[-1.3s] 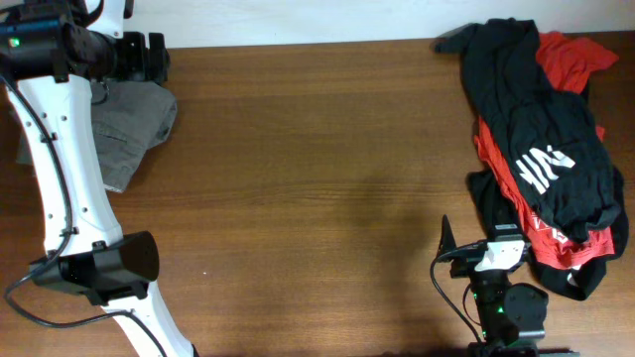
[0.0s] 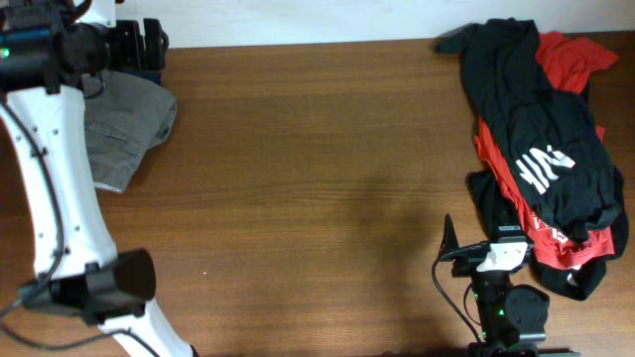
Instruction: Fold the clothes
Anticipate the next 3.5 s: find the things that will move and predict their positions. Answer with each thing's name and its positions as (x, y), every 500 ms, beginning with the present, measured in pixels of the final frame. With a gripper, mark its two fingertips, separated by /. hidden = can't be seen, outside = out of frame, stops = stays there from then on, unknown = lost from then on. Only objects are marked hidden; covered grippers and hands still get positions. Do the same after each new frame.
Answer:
robot's left gripper: (112, 42)/(169, 43) (152, 98)/(211, 114) (165, 200)/(222, 211) (166, 217)/(222, 226) (169, 223)/(223, 231) stops

